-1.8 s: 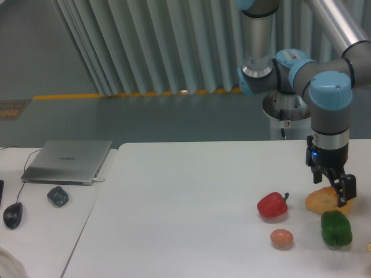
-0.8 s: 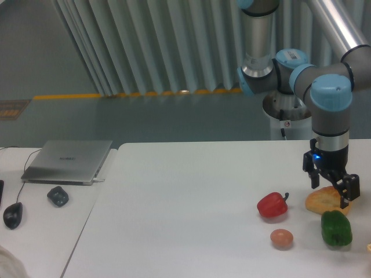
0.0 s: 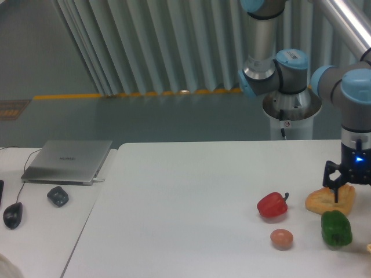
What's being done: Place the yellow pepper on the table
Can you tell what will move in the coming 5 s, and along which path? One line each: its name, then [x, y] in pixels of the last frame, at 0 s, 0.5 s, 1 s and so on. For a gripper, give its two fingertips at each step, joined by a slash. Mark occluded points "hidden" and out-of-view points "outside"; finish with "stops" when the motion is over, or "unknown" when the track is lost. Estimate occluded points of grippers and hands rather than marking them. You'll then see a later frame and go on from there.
gripper: outside/[339, 200] outside outside outside outside outside outside outside outside outside outside

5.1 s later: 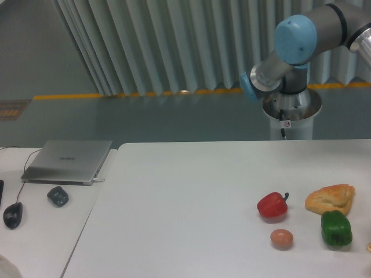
yellow bell pepper: hidden hidden hidden hidden hidden hidden hidden hidden [352, 214] [313, 203] [269, 203]
gripper: outside outside outside outside outside outside outside outside [364, 206]/[339, 202] [329, 200]/[308, 194] [279, 196]/[261, 188]

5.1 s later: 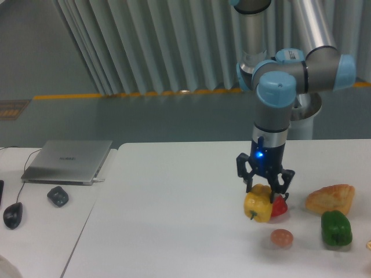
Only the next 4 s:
yellow bell pepper: [259, 204] [247, 226] [247, 232] [249, 236] [248, 232] stops
gripper: [269, 199]/[250, 191] [257, 221]/[238, 217] [257, 227]/[238, 225] [258, 228]/[235, 224] [267, 225]/[237, 222] [269, 220]/[240, 213] [275, 209]/[251, 197] [290, 201]/[271, 183] [313, 197]/[292, 179]

